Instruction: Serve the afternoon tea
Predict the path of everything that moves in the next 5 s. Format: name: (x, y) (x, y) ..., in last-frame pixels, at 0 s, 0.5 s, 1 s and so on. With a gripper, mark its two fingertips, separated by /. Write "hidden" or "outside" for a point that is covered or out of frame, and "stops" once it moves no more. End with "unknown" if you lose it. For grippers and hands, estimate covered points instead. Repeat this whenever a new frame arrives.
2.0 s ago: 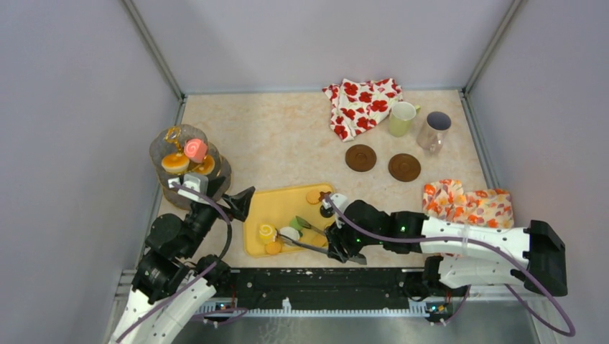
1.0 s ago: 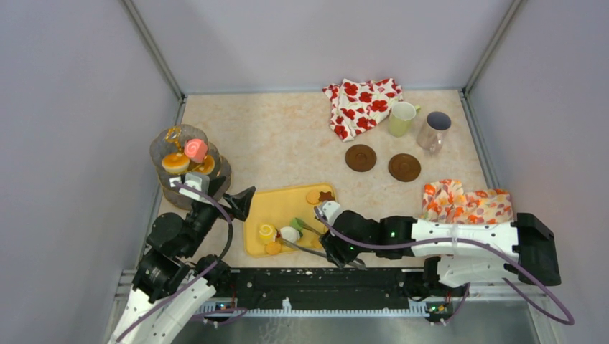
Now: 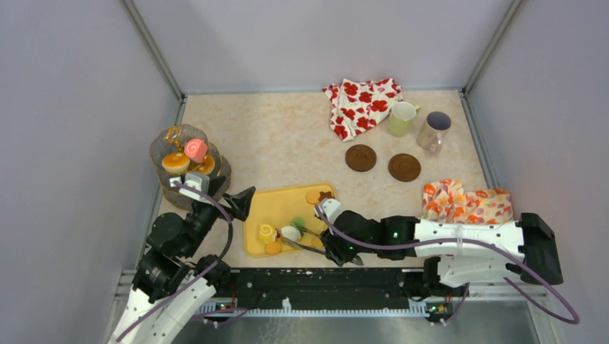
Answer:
metal tongs: (320, 244) (318, 232) (292, 211) (248, 205) (228, 207) (215, 204) (208, 204) (203, 201) (201, 200) (207, 201) (237, 207)
white round cake: (290, 233) (285, 213) (268, 187) hidden (193, 182) hidden hidden hidden hidden hidden hidden
robot's left gripper: (226, 176)/(254, 186) (227, 175)/(255, 185) (206, 154)/(236, 165) (202, 155)/(231, 166) (203, 157)/(232, 168) stops
robot's right gripper: (327, 254)/(334, 246) (328, 242)/(335, 235) (298, 218)/(305, 211) (251, 214)/(259, 207) (230, 214)/(238, 207) (219, 214)/(226, 207) (215, 214)/(223, 207) (209, 211)/(217, 204) (208, 206)/(218, 199) (212, 208)/(223, 200) (236, 215)/(245, 207)

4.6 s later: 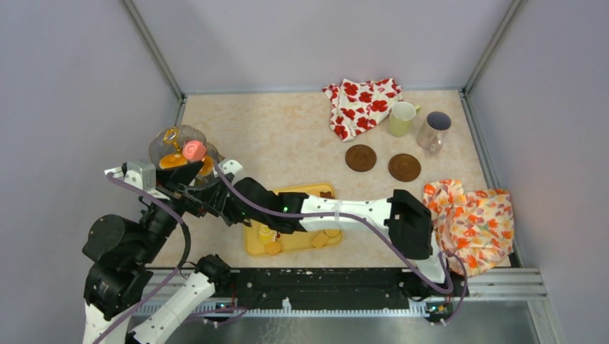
metal tongs: (210, 202) (246, 209) (291, 210) (331, 213) (345, 221) (347, 224) (347, 229) (346, 232) (340, 231) (310, 212) (270, 186)
black round cookie: hidden hidden hidden (326, 210) (326, 210) (326, 210) (325, 211) (324, 212) (316, 212) (285, 193) (245, 165)
robot's left gripper: (204, 160)/(233, 171) (207, 159)/(236, 170) (222, 168)/(250, 179) (233, 178)/(260, 187) (229, 176)/(257, 185) (228, 175)/(257, 185) (228, 175)/(256, 185) (227, 175)/(256, 184) (227, 175)/(256, 184) (205, 164)/(236, 173) (196, 167)/(228, 176)
robot's right gripper: (218, 210)/(228, 202) (250, 220)/(258, 211) (298, 221)/(307, 213) (337, 220)/(347, 216) (346, 229)/(357, 226) (350, 234)/(360, 230) (349, 240)/(358, 236) (350, 240)/(357, 236) (345, 237)/(352, 234) (320, 222)/(327, 218) (275, 192)/(282, 188)

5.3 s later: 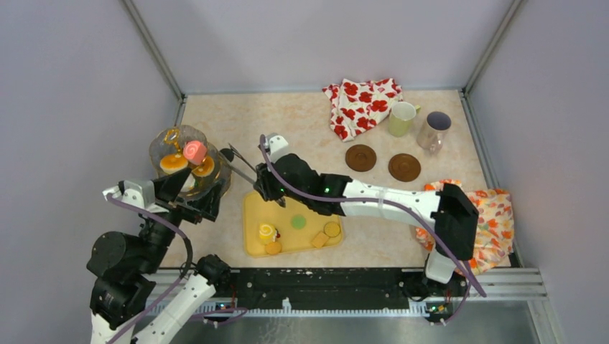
metal tongs: (253, 176) (241, 173) (238, 170) (228, 168) (223, 167) (219, 168) (226, 170) (240, 175) (273, 189) (312, 213) (328, 228)
black round cookie: (226, 154) (215, 154) (212, 150) (205, 150) hidden hidden hidden hidden hidden hidden hidden
robot's left gripper: (192, 166)/(223, 176) (191, 168)/(223, 178) (191, 168)/(223, 178) (191, 168)/(223, 178) (191, 168)/(223, 178) (191, 168)/(223, 178) (191, 168)/(223, 178) (200, 167)/(231, 177) (214, 168)/(244, 178) (224, 176)/(253, 185) (224, 176)/(253, 184)
robot's right gripper: (256, 184)/(263, 180) (244, 182)/(251, 178) (242, 178)/(248, 173) (234, 176)/(240, 172) (227, 175)/(233, 170) (221, 176)/(229, 170) (228, 179)/(236, 173) (246, 185)/(253, 178) (281, 199)/(288, 192) (320, 224)/(328, 218) (332, 236)/(340, 230)

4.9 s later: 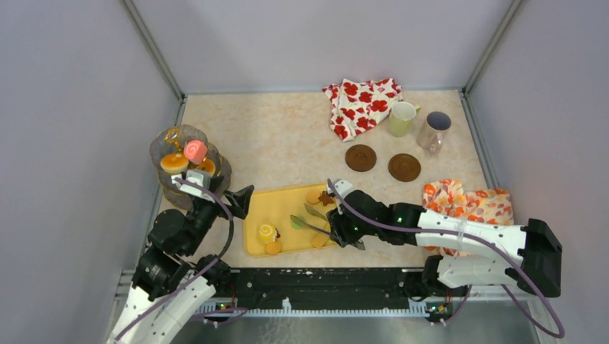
metal tongs: (328, 227) (325, 231) (327, 234) (330, 234) (325, 226) (283, 202) (246, 183) (234, 175) (227, 170) (219, 166) (216, 164)
green round cookie: (298, 222) (298, 222) (298, 222) (302, 220) (298, 207) (255, 181) (215, 161) hidden hidden hidden hidden
robot's left gripper: (224, 176)/(253, 184) (224, 175)/(253, 184) (224, 175)/(253, 184) (223, 175)/(252, 184) (222, 174)/(251, 183) (195, 162)/(227, 171) (187, 166)/(220, 174) stops
robot's right gripper: (332, 235)/(340, 229) (330, 240)/(338, 233) (332, 244)/(339, 237) (334, 240)/(340, 235) (333, 231)/(339, 226) (291, 206)/(298, 201) (247, 190)/(254, 185) (240, 184)/(247, 179) (232, 178)/(239, 174) (223, 177)/(229, 172) (221, 176)/(228, 170)

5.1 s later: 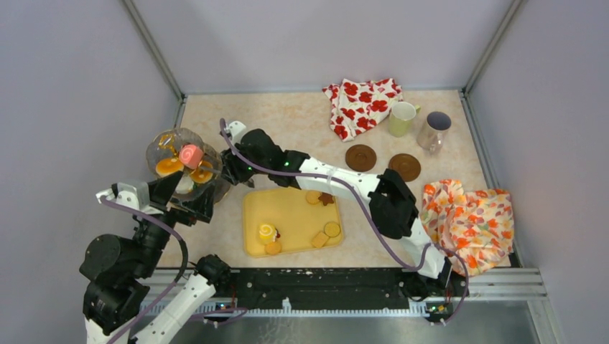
metal tongs: (216, 163) (219, 164) (243, 171) (270, 179) (317, 196) (345, 215) (347, 217) (347, 218) (347, 220) (347, 219) (343, 214)
robot's left gripper: (183, 170)/(216, 178) (183, 170)/(216, 178) (186, 170)/(219, 178) (198, 170)/(230, 177) (219, 178)/(248, 184) (218, 176)/(248, 183) (218, 176)/(248, 183) (218, 176)/(248, 183) (218, 176)/(248, 183) (218, 176)/(248, 183) (190, 164)/(224, 170)
robot's right gripper: (221, 177)/(228, 171) (225, 177)/(232, 171) (240, 177)/(247, 171) (276, 189)/(283, 183) (321, 205)/(330, 200) (346, 222)/(356, 218) (349, 225)/(359, 221) (347, 228)/(357, 224) (349, 228)/(356, 225) (350, 227)/(356, 225) (346, 220)/(353, 217)

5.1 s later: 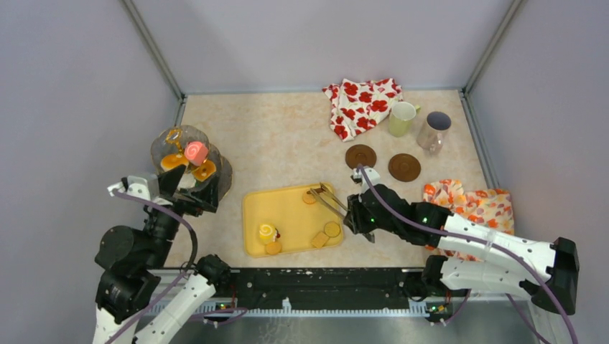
metal tongs: (343, 213) (310, 188) (268, 161) (227, 135) (218, 140) (215, 143) (226, 145) (269, 159) (305, 206) (309, 233) (306, 235)
brown star cookie: (317, 190) (279, 164) (234, 138) (192, 114) (180, 124) (179, 143) stops
robot's left gripper: (186, 163)/(220, 169) (176, 166)/(211, 172) (159, 166)/(194, 173) (159, 169)/(194, 175) (157, 169)/(192, 176) (158, 170)/(193, 176) (166, 168)/(201, 174) (188, 167)/(221, 173) (212, 175)/(242, 181) (206, 175)/(237, 179) (206, 175)/(237, 179)
robot's right gripper: (345, 219)/(352, 216) (309, 189)/(315, 185) (255, 154)/(261, 150) (232, 144)/(239, 140) (221, 149)/(227, 145) (220, 153)/(228, 148) (229, 153)/(236, 148) (276, 169)/(284, 163) (312, 216)/(318, 210) (316, 240)/(321, 232) (313, 242)/(319, 232)

